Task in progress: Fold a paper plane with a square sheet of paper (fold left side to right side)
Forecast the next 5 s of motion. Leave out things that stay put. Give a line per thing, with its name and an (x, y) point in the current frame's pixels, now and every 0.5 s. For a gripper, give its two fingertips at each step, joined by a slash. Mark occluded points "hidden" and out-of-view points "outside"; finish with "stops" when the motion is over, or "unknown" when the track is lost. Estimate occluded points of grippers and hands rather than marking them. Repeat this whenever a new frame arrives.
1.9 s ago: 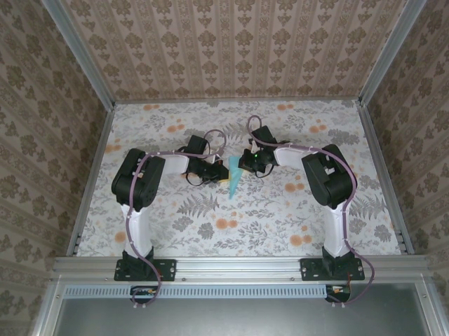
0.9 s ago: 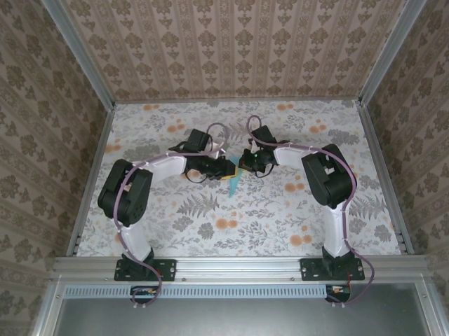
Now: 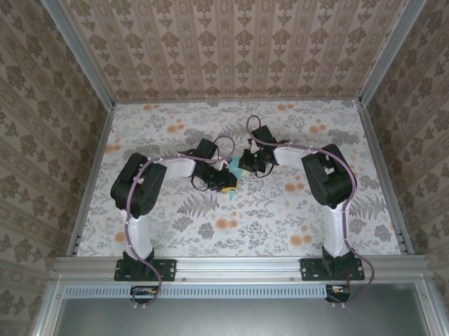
robot's right gripper: (240, 168)/(240, 168) (240, 167)/(240, 167) (242, 166)/(242, 166) (238, 173)/(238, 174) (238, 176)/(238, 176) (242, 169)/(242, 169) (244, 160)/(244, 160) (247, 152)/(247, 152) (252, 154)/(252, 154) (239, 173)/(239, 173) (239, 174)/(239, 174)

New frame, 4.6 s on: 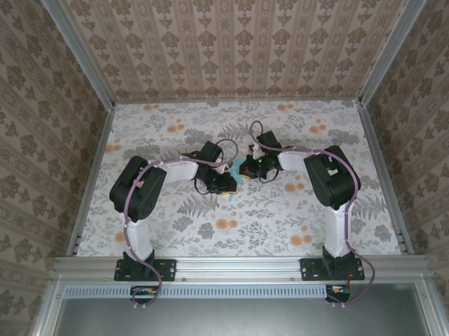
robot's left gripper: (232, 192)/(235, 192) (236, 189)/(240, 187) (235, 197)/(239, 195) (234, 199)/(238, 198) (233, 199)/(237, 198) (233, 200)/(237, 199) (231, 202)/(235, 201) (234, 194)/(238, 193) (235, 196)/(239, 195) (235, 198)/(238, 197) (229, 171)/(235, 169)
robot's right gripper: (239, 174)/(239, 174) (239, 174)/(239, 174) (239, 174)/(239, 174) (240, 174)/(240, 174) (240, 174)/(240, 174) (240, 174)/(240, 174) (240, 175)/(240, 175) (240, 175)/(240, 175) (240, 175)/(240, 175) (240, 175)/(241, 175) (247, 155)/(254, 156)

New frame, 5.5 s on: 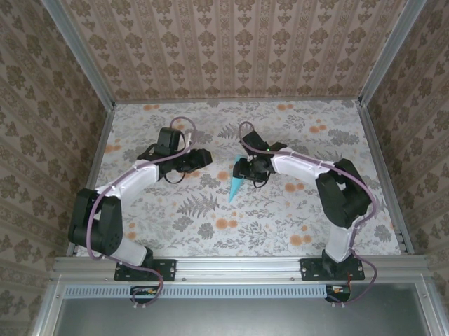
light blue folded paper plane: (239, 174) (232, 171) (241, 178) (243, 178) (242, 178) (243, 180) (249, 156) (251, 144) stops
robot's left gripper: (204, 163)/(212, 160) (199, 163)/(207, 160) (197, 165)/(205, 161) (192, 161)/(204, 156) (180, 161)/(195, 154) (178, 161)/(193, 154) (169, 157)/(188, 151) (165, 158)/(185, 152) (165, 159)/(185, 154) (166, 160)/(185, 154) (156, 157)/(177, 149)
robot's right gripper: (238, 175)/(249, 177) (236, 172)/(236, 172) (251, 183)/(253, 183) (248, 174)/(260, 174) (238, 187)/(251, 186) (242, 190)/(247, 189) (247, 158)/(247, 158) (251, 153)/(253, 153) (250, 157)/(255, 157) (247, 158)/(255, 158) (259, 146)/(277, 146)

